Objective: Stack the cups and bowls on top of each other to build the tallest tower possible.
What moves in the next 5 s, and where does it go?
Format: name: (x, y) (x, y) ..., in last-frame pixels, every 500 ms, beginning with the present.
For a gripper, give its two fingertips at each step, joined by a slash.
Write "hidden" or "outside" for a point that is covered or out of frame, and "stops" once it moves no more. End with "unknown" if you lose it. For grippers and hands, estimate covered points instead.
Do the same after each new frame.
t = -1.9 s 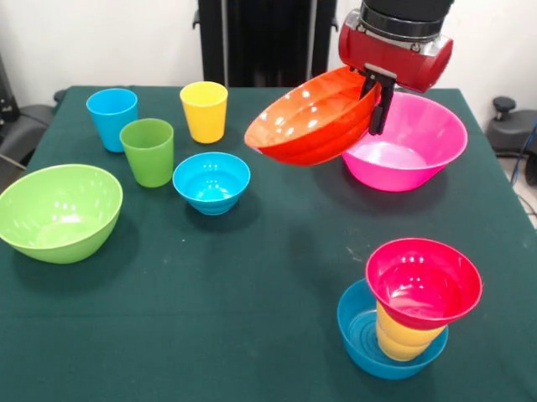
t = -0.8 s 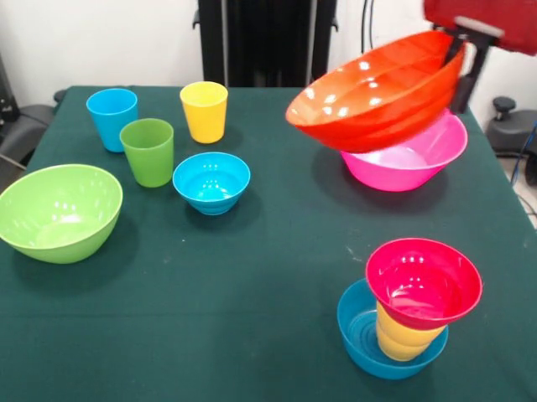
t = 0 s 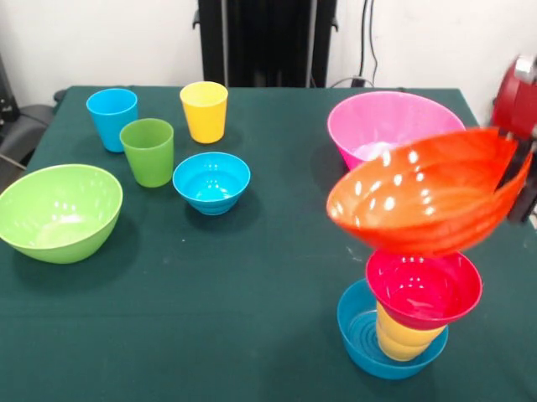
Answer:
orange bowl: (430, 192) (381, 224) (388, 195) (412, 194) (430, 218) (425, 232) (423, 240) (422, 246) (418, 247) stops
small red bowl: (424, 284) (424, 284) (424, 284) (424, 284) (423, 283) (423, 285) (425, 293) (425, 298) (421, 300) stops
gripper: (512, 217)/(512, 217) (451, 263)/(451, 263) (426, 229)/(426, 229) (475, 229)/(475, 229) (502, 260)/(502, 260) (486, 274)/(486, 274) (485, 286)/(485, 286) (486, 292)/(486, 292) (478, 291)/(478, 291) stops

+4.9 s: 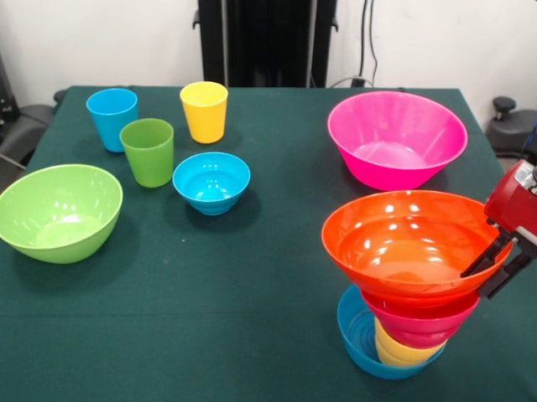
orange bowl: (417, 248) (412, 241) (402, 231) (398, 226) (397, 232) (378, 244) (351, 257) (348, 269) (373, 279) (402, 287) (410, 286)
small red bowl: (420, 301) (413, 299) (402, 296) (397, 296) (395, 301) (379, 316) (337, 370) hidden hidden hidden hidden
ribbed yellow cup: (410, 327) (404, 327) (395, 326) (389, 325) (387, 326) (377, 333) (367, 358) (391, 337) (421, 320) (438, 329) (445, 330)
wide blue bowl: (392, 327) (392, 327) (392, 327) (392, 327) (392, 327) (392, 329) (385, 343) (392, 338) (404, 330) (413, 332) (421, 333)
gripper: (477, 295)/(477, 295) (473, 290)/(473, 290) (449, 276)/(449, 276) (448, 275)/(448, 275) (449, 281)/(449, 281) (431, 293)/(431, 293) (405, 309)/(405, 309) (406, 325)/(406, 325) (436, 331)/(436, 331) (471, 331)/(471, 331) (476, 332)/(476, 332)

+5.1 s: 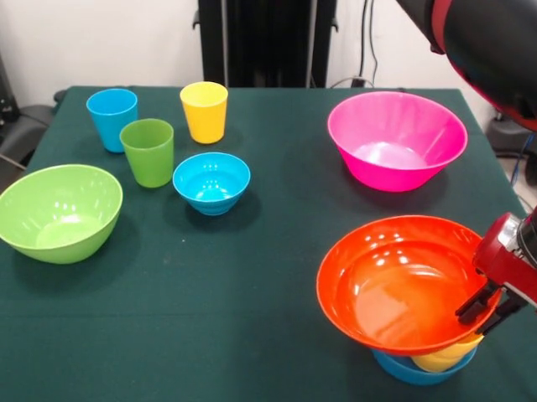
orange bowl: (409, 285) (403, 277) (407, 264) (427, 262) (446, 263) (456, 262) (460, 262) (454, 261) (444, 256) (438, 255) (436, 261)
gripper: (475, 332)/(475, 332) (465, 327)/(465, 327) (467, 315)/(467, 315) (492, 313)/(492, 313) (513, 315)/(513, 315) (522, 313)/(522, 313) (528, 311)/(528, 311) (523, 309)/(523, 309) (508, 303)/(508, 303) (499, 301)/(499, 301) (497, 311)/(497, 311)

